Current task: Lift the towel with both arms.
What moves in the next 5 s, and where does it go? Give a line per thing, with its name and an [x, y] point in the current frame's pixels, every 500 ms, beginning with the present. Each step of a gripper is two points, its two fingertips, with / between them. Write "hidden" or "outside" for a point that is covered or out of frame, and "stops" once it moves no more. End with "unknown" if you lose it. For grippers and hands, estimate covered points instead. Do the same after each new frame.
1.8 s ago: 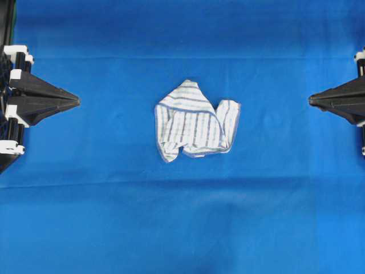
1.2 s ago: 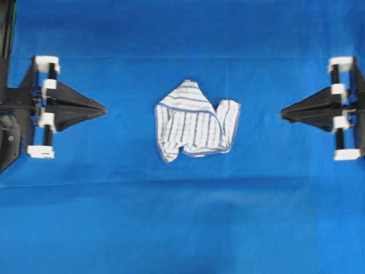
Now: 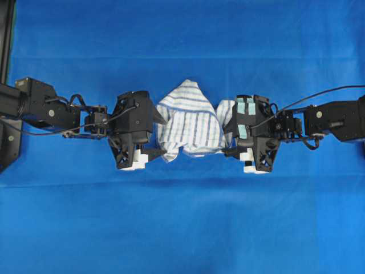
white towel with blue stripes: [195, 124] [193, 120] [190, 106] [189, 82] [190, 60] [198, 83] [210, 118] [210, 118] [210, 118] [209, 118] [207, 118]
robot's left gripper: [169, 121]/[168, 155] [165, 134]/[165, 137] [162, 112]/[162, 116] [157, 72]/[157, 77] [151, 40]/[151, 45] [147, 21]/[150, 67] [146, 33]/[148, 90] [176, 81]/[177, 126] [186, 107]/[187, 145] [187, 117]/[188, 153] [184, 135]/[184, 139]
robot's right gripper: [223, 158]/[223, 126] [223, 148]/[223, 136] [224, 136]/[224, 123] [237, 87]/[238, 72] [245, 58]/[246, 40] [244, 69]/[248, 30] [244, 83]/[249, 31] [245, 123]/[248, 82] [240, 144]/[243, 110] [235, 154]/[237, 122] [234, 144]/[235, 133]

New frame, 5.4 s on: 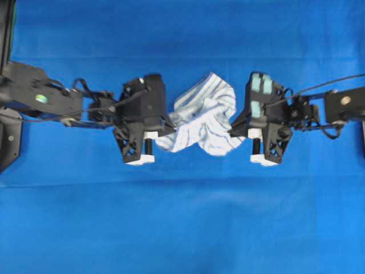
white towel with blue stripes: [203, 118] [197, 103] [192, 80] [186, 78] [185, 101] [184, 124] [184, 124] [184, 124] [184, 125] [190, 113] [197, 98]
robot's left gripper: [179, 129]/[179, 132] [159, 98]/[159, 102] [128, 45]/[128, 50] [125, 38]/[125, 51] [116, 9]/[119, 71] [150, 62]/[152, 111] [162, 96]/[164, 135] [163, 112]/[164, 147] [162, 122]/[163, 139] [162, 116]/[162, 119] [150, 83]/[150, 87]
robot's right gripper: [229, 136]/[230, 125] [241, 105]/[242, 91] [250, 59]/[252, 41] [247, 60]/[249, 41] [245, 79]/[251, 22] [235, 111]/[240, 66] [221, 141]/[224, 104] [215, 158]/[217, 125] [215, 154]/[217, 131] [218, 134]/[219, 122] [235, 97]/[237, 81]

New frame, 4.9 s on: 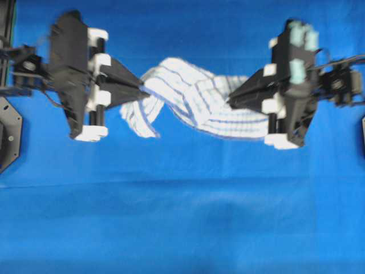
white towel with blue stripes: [196, 102] [201, 85] [206, 69] [199, 109] [193, 143] [193, 143] [193, 143] [192, 143] [191, 143] [187, 136] [185, 113]
robot's left gripper: [153, 90]/[153, 94] [146, 56]/[146, 60] [142, 46]/[142, 51] [122, 9]/[122, 74] [139, 48]/[139, 103] [155, 86]/[155, 130] [158, 105]/[158, 143] [157, 115]/[157, 149] [156, 133]/[156, 139] [154, 125]/[154, 129] [146, 96]/[146, 101]
robot's right gripper: [230, 107]/[232, 92] [239, 69]/[241, 50] [244, 61]/[246, 41] [254, 76]/[260, 13] [243, 98]/[248, 47] [226, 135]/[228, 94] [215, 173]/[213, 137] [212, 191]/[210, 158] [210, 180]/[209, 169] [208, 170]/[208, 158] [222, 122]/[223, 109]

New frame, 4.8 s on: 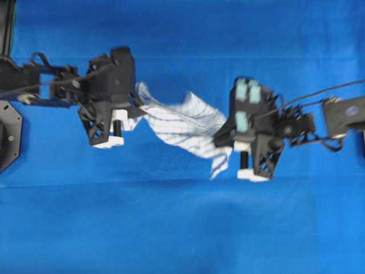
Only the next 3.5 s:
white towel with blue stripes: [182, 126] [189, 94] [185, 69] [180, 65] [177, 87] [175, 109] [174, 114] [174, 114]
robot's left gripper: [150, 108]/[150, 112] [145, 78]/[145, 83] [138, 52]/[138, 59] [136, 47]/[136, 54] [128, 18]/[129, 78] [141, 44]/[142, 97] [143, 63]/[145, 110] [146, 80]/[149, 119]
robot's right gripper: [214, 146]/[215, 133] [228, 89]/[230, 74] [233, 53]/[236, 34] [235, 53]/[238, 33] [231, 73]/[241, 14] [220, 94]/[227, 42] [222, 117]/[226, 74] [214, 126]/[218, 90]

